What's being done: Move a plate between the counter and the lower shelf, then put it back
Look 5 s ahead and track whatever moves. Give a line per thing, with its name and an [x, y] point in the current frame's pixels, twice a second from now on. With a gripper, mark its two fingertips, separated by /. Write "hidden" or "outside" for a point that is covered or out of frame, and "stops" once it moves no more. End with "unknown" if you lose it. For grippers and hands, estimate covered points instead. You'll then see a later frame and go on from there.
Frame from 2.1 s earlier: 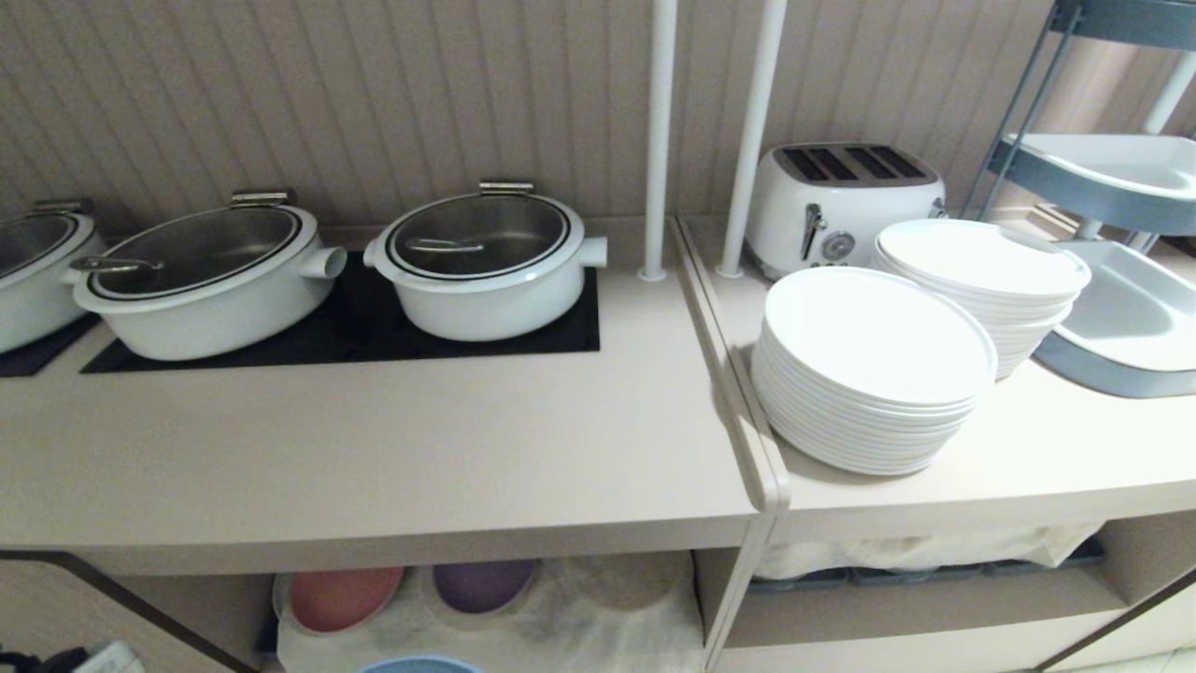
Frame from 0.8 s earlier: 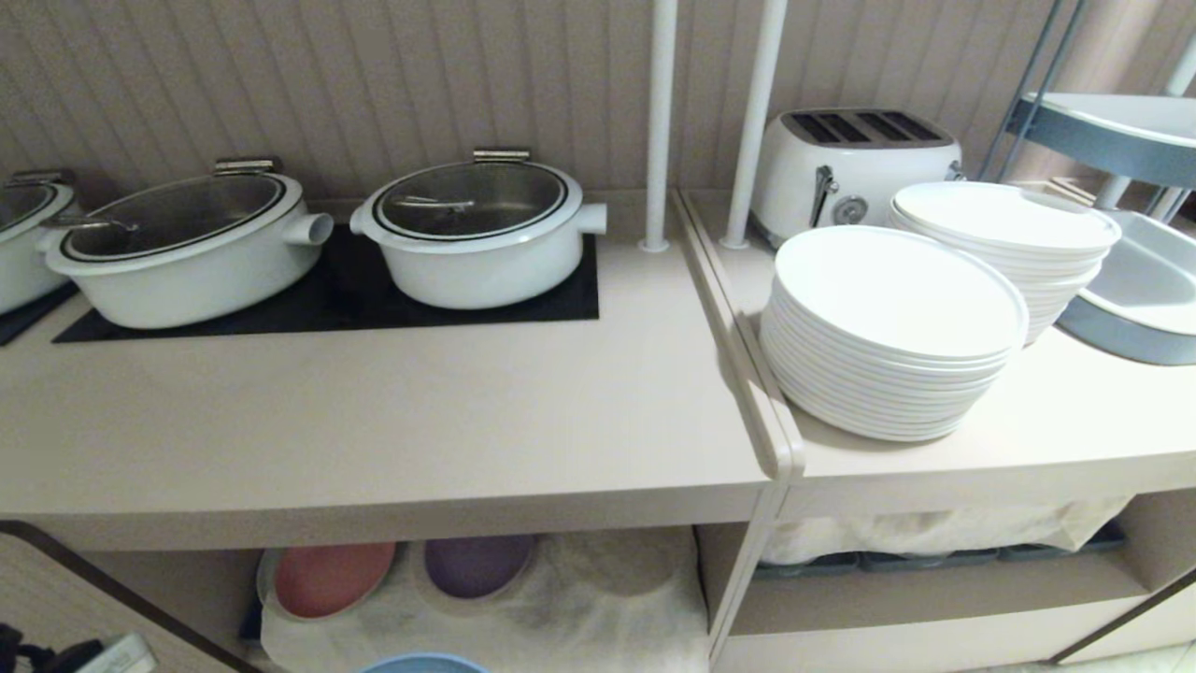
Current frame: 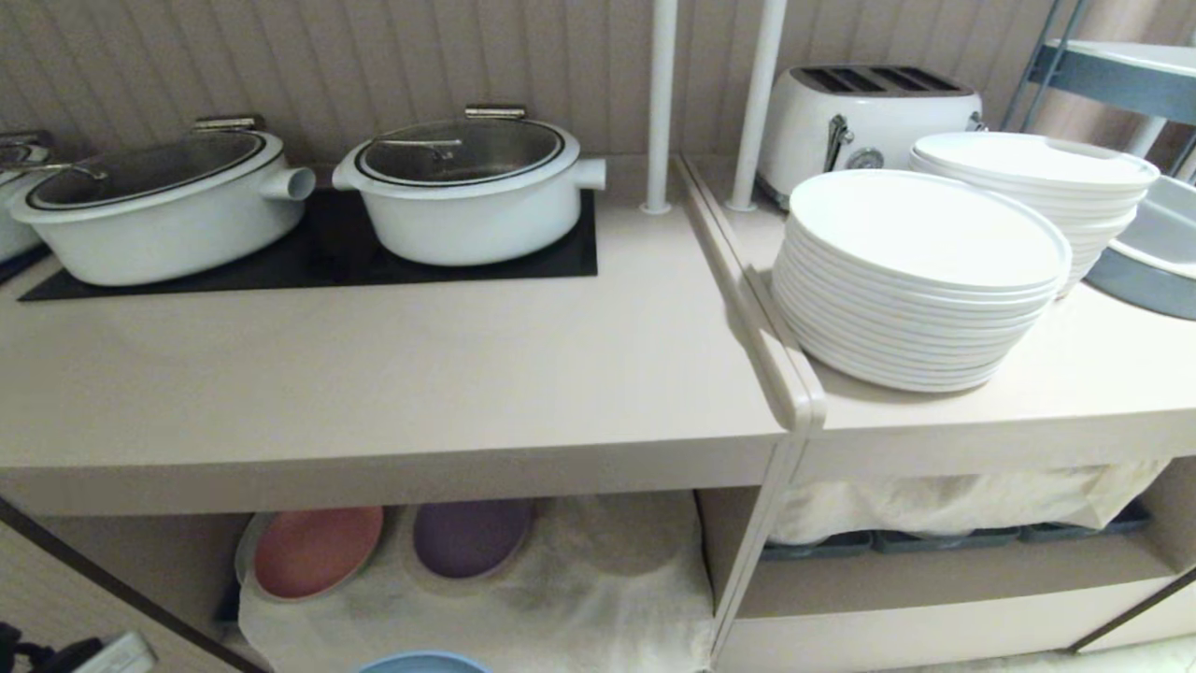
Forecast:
blue plate: [421, 667] [421, 667] [421, 667] [421, 667] [421, 667] [421, 667] [422, 660] [443, 640] [471, 616] [514, 581] [538, 567]
robot's left gripper: outside outside outside outside outside outside outside outside [346, 648]/[351, 646] [403, 599]/[407, 597] [436, 578]/[441, 575]

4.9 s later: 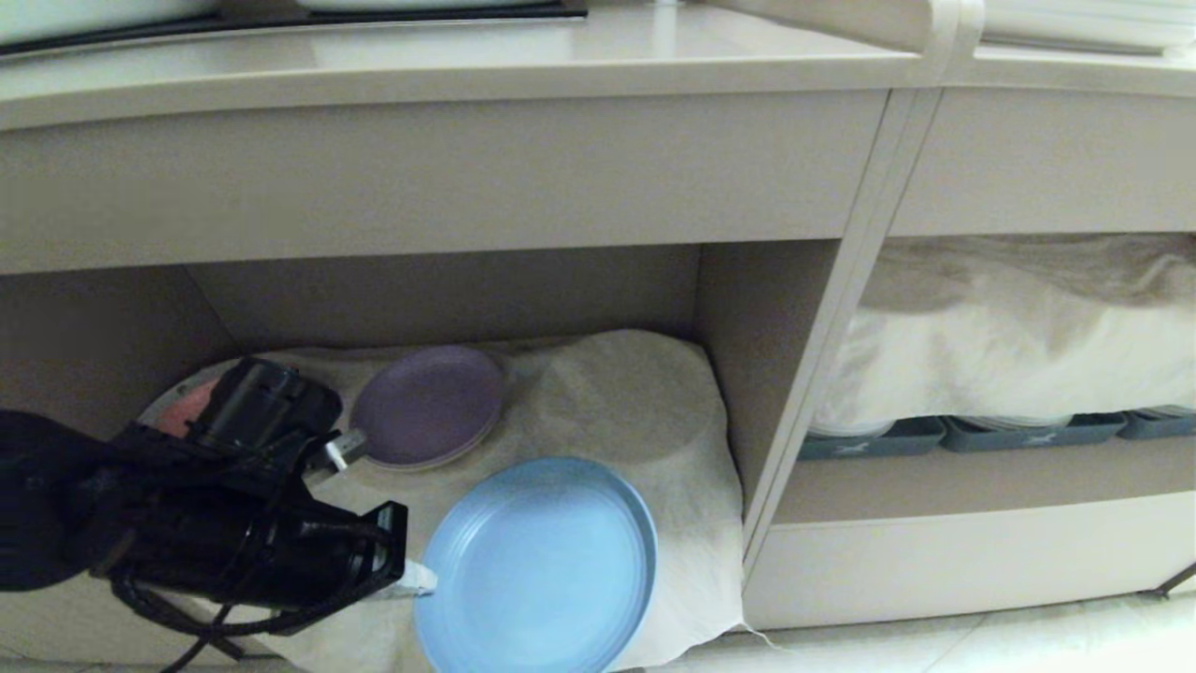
blue plate: [534, 570] [559, 549] [575, 533] [594, 507] [612, 479] [624, 466] [636, 448] [639, 436] [639, 426] stops
robot's left gripper: [429, 587]/[434, 584] [459, 567]/[463, 565] [480, 558]/[483, 555] [507, 526]/[511, 523] [529, 508]/[533, 505] [540, 495]/[544, 492] [555, 479]/[558, 477] [559, 470]/[562, 468] [561, 455]/[564, 453] stops

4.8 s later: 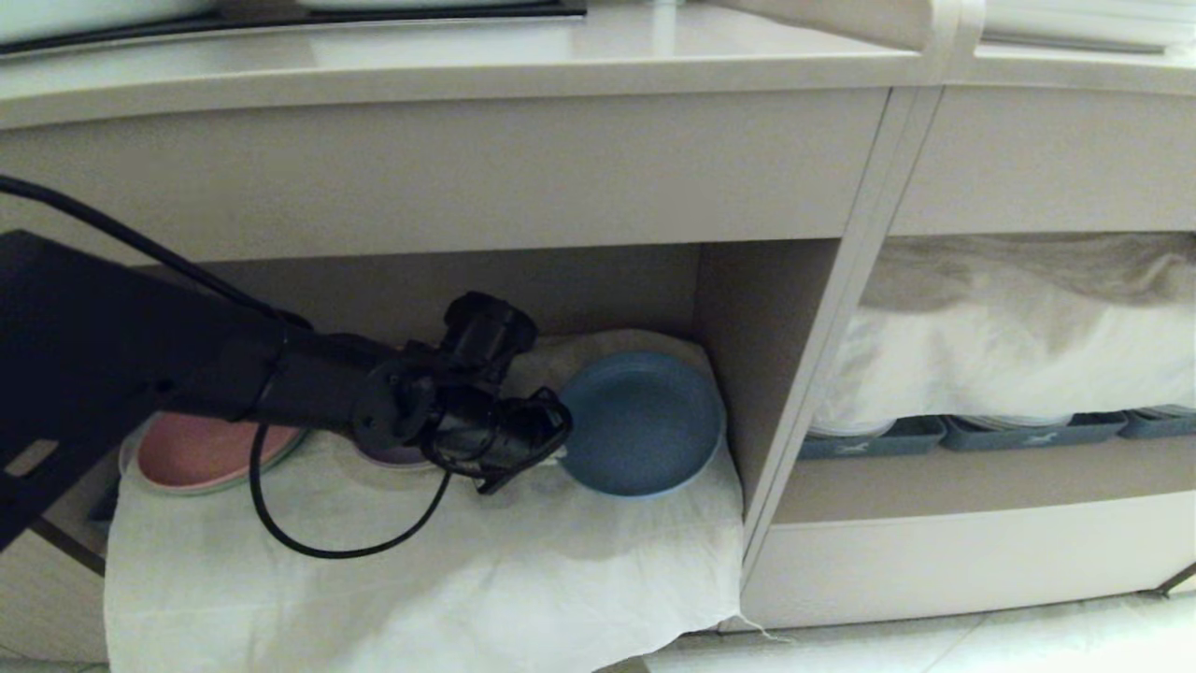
robot's left gripper: [561, 456]/[564, 453] [563, 448]/[566, 445] [562, 445]/[566, 442] [565, 439]/[568, 436] [565, 438]/[569, 435] [565, 438]/[568, 435] [547, 452]/[584, 420] [536, 462]/[591, 416] [520, 484]/[583, 433] [506, 498]/[574, 443] [496, 517]/[569, 460]

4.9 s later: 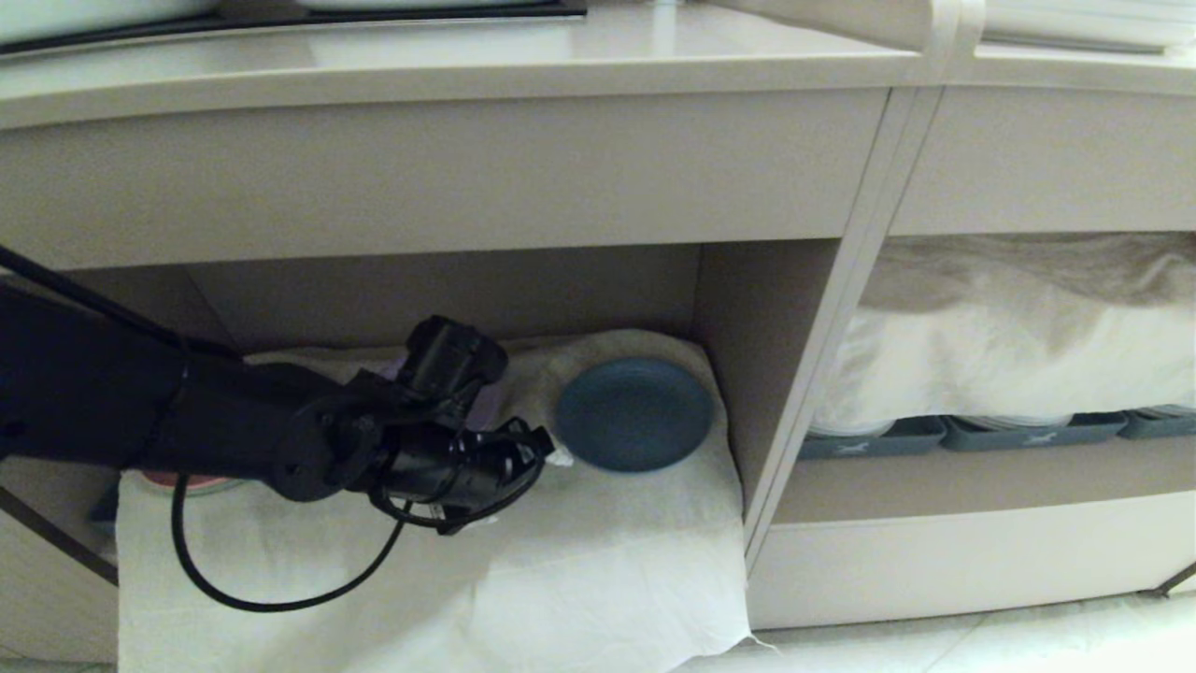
robot's left gripper: [497, 516]/[570, 460] [491, 530]/[540, 492] [492, 552]/[494, 550] [447, 602]/[450, 600] [407, 594]/[410, 592] [391, 607]/[394, 605] [295, 668]/[298, 666] outside/[227, 671] outside outside outside

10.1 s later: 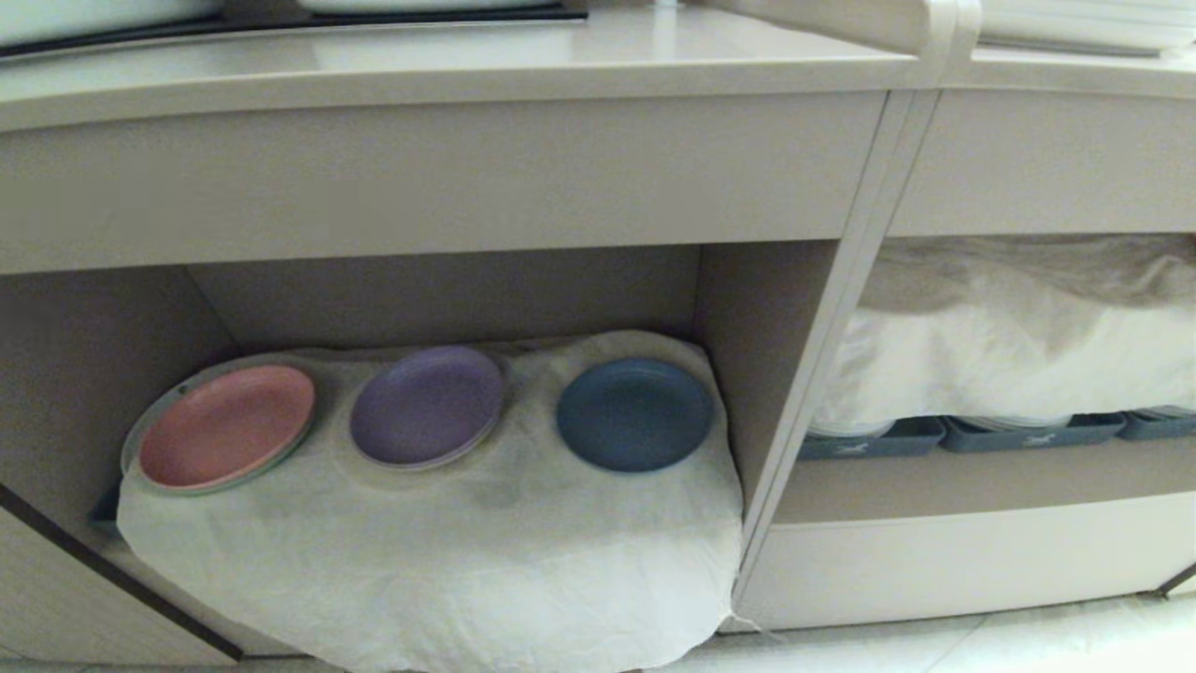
robot's left gripper: outside outside outside outside outside [195, 656]/[197, 659] [261, 657]/[263, 660] [314, 629]/[316, 632] [374, 602]/[376, 605] [462, 543]/[464, 545] [508, 543]/[510, 544]

